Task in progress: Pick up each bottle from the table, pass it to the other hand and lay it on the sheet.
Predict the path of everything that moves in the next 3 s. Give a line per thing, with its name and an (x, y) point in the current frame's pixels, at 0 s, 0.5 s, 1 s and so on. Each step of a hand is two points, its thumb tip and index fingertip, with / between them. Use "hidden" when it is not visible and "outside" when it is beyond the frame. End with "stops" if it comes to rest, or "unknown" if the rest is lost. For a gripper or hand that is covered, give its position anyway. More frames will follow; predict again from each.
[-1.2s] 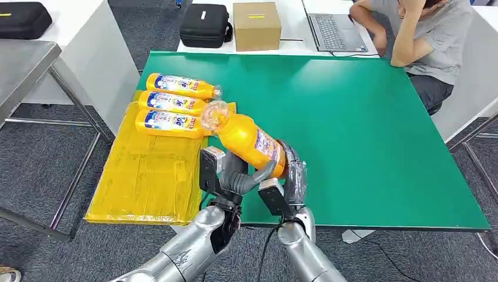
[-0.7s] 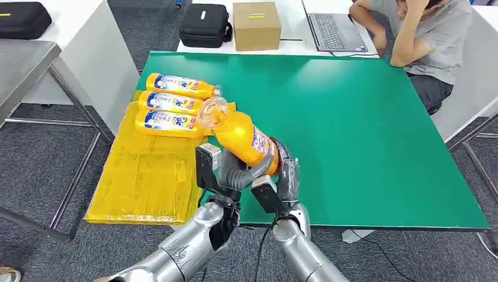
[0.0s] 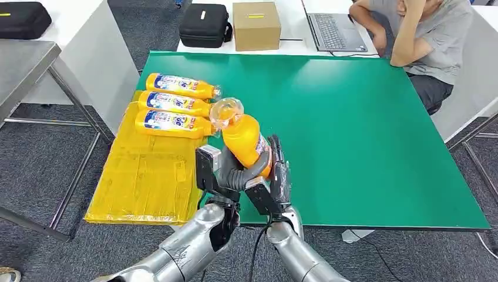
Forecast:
orange detergent bottle: (244, 139) (245, 139) (220, 139) (190, 139) (170, 143) (168, 153) (166, 163)
left robot hand: (266, 153)/(234, 130) (258, 155)/(232, 126) (229, 156)/(211, 124) (194, 157)/(186, 122) (173, 161)/(170, 126) (170, 170)/(170, 137) (168, 179)/(170, 148)
right robot hand: (244, 173)/(272, 137) (243, 185)/(271, 145) (246, 193)/(275, 153) (251, 200)/(280, 162) (259, 204)/(290, 168) (272, 203)/(307, 170) (286, 201)/(323, 171)

